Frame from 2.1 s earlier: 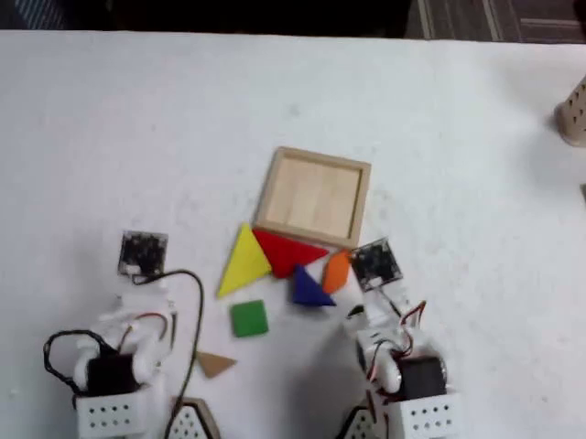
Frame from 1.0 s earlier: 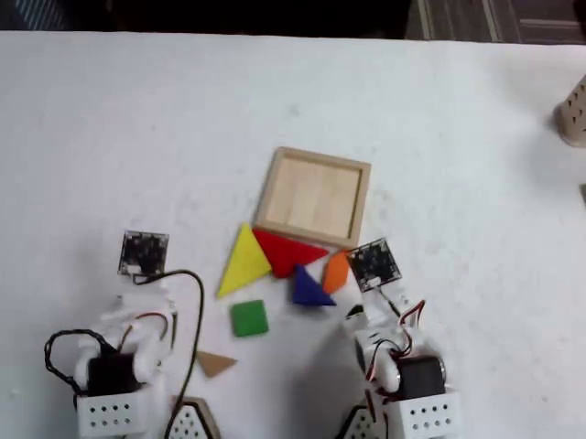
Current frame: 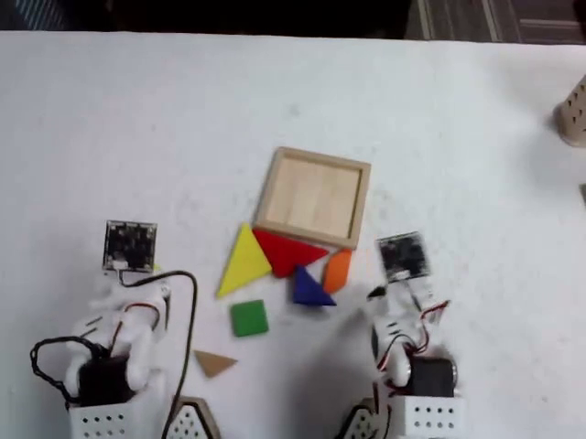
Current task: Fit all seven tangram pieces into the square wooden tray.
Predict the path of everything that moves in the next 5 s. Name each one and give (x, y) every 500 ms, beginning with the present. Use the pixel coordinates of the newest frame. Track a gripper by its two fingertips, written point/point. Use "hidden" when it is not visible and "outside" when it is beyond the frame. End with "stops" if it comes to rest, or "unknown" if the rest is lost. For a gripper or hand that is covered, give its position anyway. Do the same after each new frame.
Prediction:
left gripper: (155, 268)/(138, 267) (155, 256)/(130, 254) (155, 245)/(122, 240) (156, 236)/(117, 231) (157, 232)/(116, 229) (158, 228)/(115, 227) (159, 226)/(115, 226) (162, 229)/(118, 226) stops
right gripper: (385, 289)/(401, 284) (355, 291)/(373, 282) (326, 294)/(345, 280) (307, 295)/(327, 278) (305, 295)/(326, 276) (302, 295)/(324, 274) (300, 296)/(323, 274) (299, 298)/(322, 277) (298, 301)/(320, 280) (300, 303)/(322, 281) (297, 298)/(317, 277)

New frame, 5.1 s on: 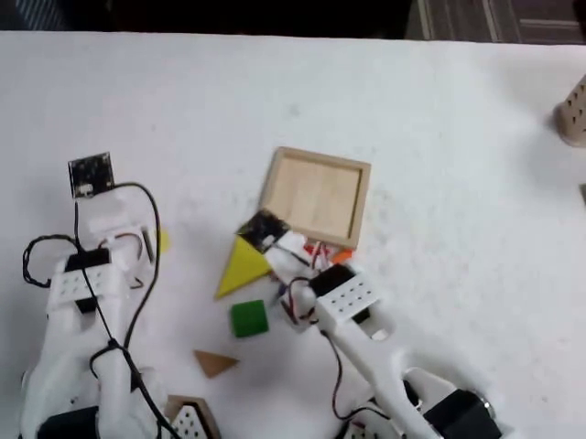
purple triangle: (299, 288) (309, 281) hidden hidden (312, 221) (309, 187) (306, 178) (304, 177) (301, 176) (304, 178) (306, 180)
orange parallelogram: (337, 272) hidden hidden hidden (349, 276) stops
right gripper: (296, 296)/(316, 275) (309, 293)/(335, 272) (300, 292)/(323, 270) (297, 288)/(318, 266) (310, 253)/(338, 236) (326, 232)/(359, 217) (328, 217)/(360, 203) (326, 203)/(356, 190) (324, 189)/(353, 177) (322, 183)/(349, 171) (320, 181)/(345, 171)

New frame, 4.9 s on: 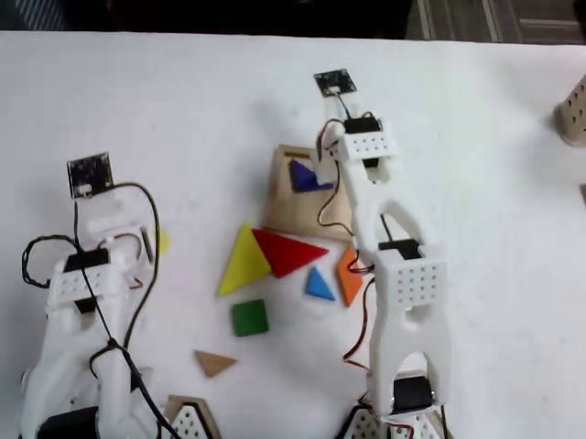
purple triangle: (307, 179) (305, 184) hidden (297, 180) (296, 179) (295, 173) (294, 167) (294, 167) (292, 171) (292, 199) (292, 199)
orange parallelogram: (349, 276) (349, 276) (349, 276) (349, 276) (349, 276) (349, 276) (349, 276) (349, 276) (349, 279) (352, 305) (352, 305)
square wooden tray: (318, 193) (317, 193) (316, 193) (316, 193) (316, 193) (316, 193) (316, 194) (316, 194) (315, 198) (319, 224) (319, 224)
large red triangle: (286, 252) (286, 252) (286, 252) (286, 252) (286, 252) (286, 252) (286, 252) (286, 252) (286, 253) (294, 284) (294, 284)
large yellow triangle: (244, 262) (244, 262) (244, 262) (244, 262) (244, 262) (244, 262) (244, 262) (244, 262) (244, 262) (230, 271) (230, 271)
small light blue triangle: (319, 285) (319, 285) (319, 285) (319, 285) (319, 285) (319, 285) (319, 285) (319, 285) (319, 285) (325, 297) (325, 297)
right gripper: (320, 177)/(346, 167) (318, 196)/(342, 186) (304, 199)/(328, 190) (335, 184)/(359, 176) (308, 195)/(332, 184) (331, 198)/(355, 190) (353, 202)/(377, 197) (350, 207)/(375, 200) (350, 209)/(374, 203) (352, 232)/(376, 225) (349, 232)/(374, 224)

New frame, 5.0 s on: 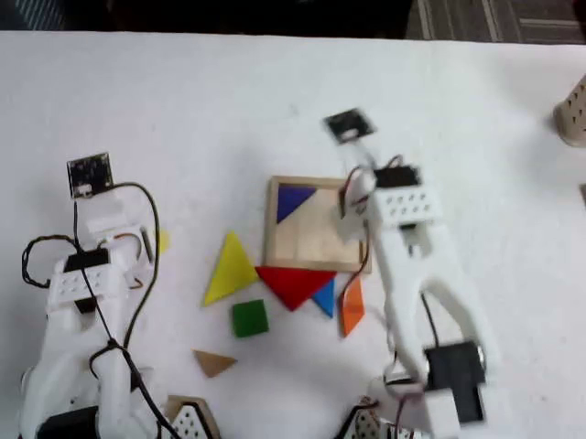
orange parallelogram: (352, 305) hidden (352, 305) hidden hidden hidden (355, 312) (356, 297) (347, 253) (332, 221) (329, 215)
left gripper: (164, 232)/(120, 227) (147, 231)/(105, 230) (116, 224)/(77, 240) (114, 225)/(76, 242) stops
right gripper: (349, 232)/(374, 224) (288, 287)/(308, 271) (256, 335)/(267, 313) (292, 322)/(308, 302) (328, 309)/(349, 292) (339, 316)/(365, 300) (341, 321)/(366, 306) (345, 302)/(366, 290) (337, 252)/(358, 242) (326, 215)/(349, 207) (336, 202)/(358, 196)

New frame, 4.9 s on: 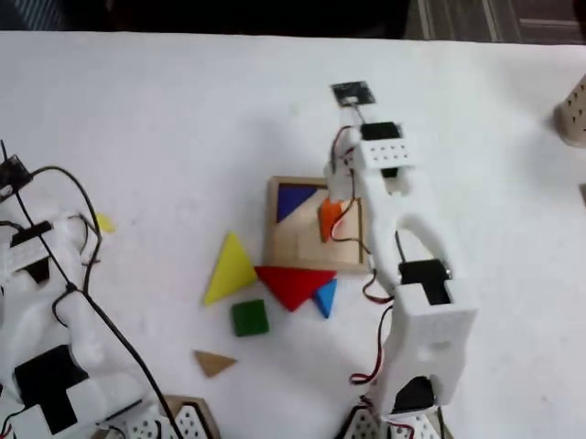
orange parallelogram: (330, 215) (322, 219) (296, 231) (297, 230) (287, 231) hidden (285, 231) (285, 231) hidden hidden (285, 231)
right gripper: (336, 200)/(358, 195) (331, 213)/(351, 207) (311, 236)/(331, 228) (320, 223)/(342, 215) (299, 241)/(320, 230) (283, 258)/(302, 245) (256, 276)/(277, 266) (236, 290)/(258, 284) (269, 288)/(291, 280) (291, 303)/(311, 292) (274, 304)/(293, 290)

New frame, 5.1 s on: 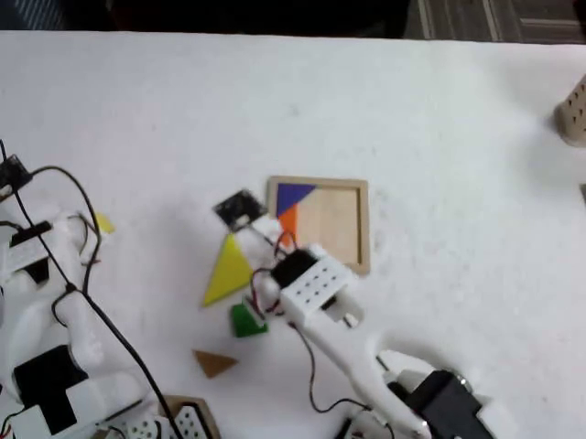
left gripper: (112, 226)/(74, 245) (112, 226)/(74, 245) (112, 226)/(74, 245) (112, 226)/(74, 245) (112, 226)/(74, 245) (81, 226)/(47, 252) (39, 246)/(13, 279) (16, 262)/(1, 299) (16, 269)/(0, 305) (85, 245)/(49, 269) (203, 245)/(160, 234)
right gripper: (268, 304)/(287, 288) (247, 344)/(260, 320) (251, 344)/(251, 315) (249, 342)/(246, 310) (249, 342)/(246, 308) (246, 356)/(251, 319) (228, 372)/(237, 335) (214, 376)/(222, 344) (211, 373)/(216, 353) (258, 274)/(269, 260) (313, 225)/(329, 214)

